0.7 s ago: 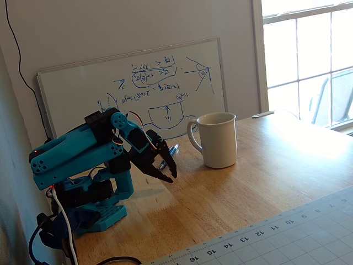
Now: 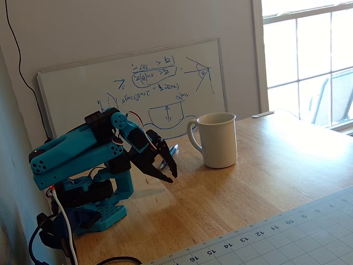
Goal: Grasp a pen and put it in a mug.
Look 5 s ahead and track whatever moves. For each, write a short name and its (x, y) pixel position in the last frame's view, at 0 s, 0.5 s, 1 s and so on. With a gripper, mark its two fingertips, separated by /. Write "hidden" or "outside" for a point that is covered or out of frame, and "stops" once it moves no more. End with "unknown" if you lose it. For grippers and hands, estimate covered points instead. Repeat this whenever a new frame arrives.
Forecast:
blue and silver pen: (169, 157) (169, 157) (169, 157) (169, 157) (169, 157) (168, 157) (167, 158) (164, 152) (163, 115) (180, 70) (205, 65)
gripper: (174, 181)/(175, 179) (169, 172)/(171, 171) (166, 159)/(182, 156) (153, 158)/(167, 160) (164, 157)/(177, 159) (165, 161)/(177, 163) (167, 161)/(170, 161) (159, 161)/(162, 162) (158, 120)/(161, 121) (180, 74)/(184, 75) (207, 66)/(210, 66)

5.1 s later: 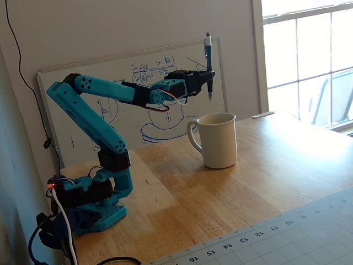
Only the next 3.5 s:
blue and silver pen: (210, 66) (218, 84) (221, 100) (220, 114) (220, 129) (220, 132) stops
gripper: (209, 72)/(213, 72) (222, 85)/(225, 85) (221, 98)/(226, 99) (217, 79)/(224, 79) (208, 89)/(209, 88) (190, 141)/(191, 139) (184, 175)/(185, 173) (174, 184)/(175, 182)

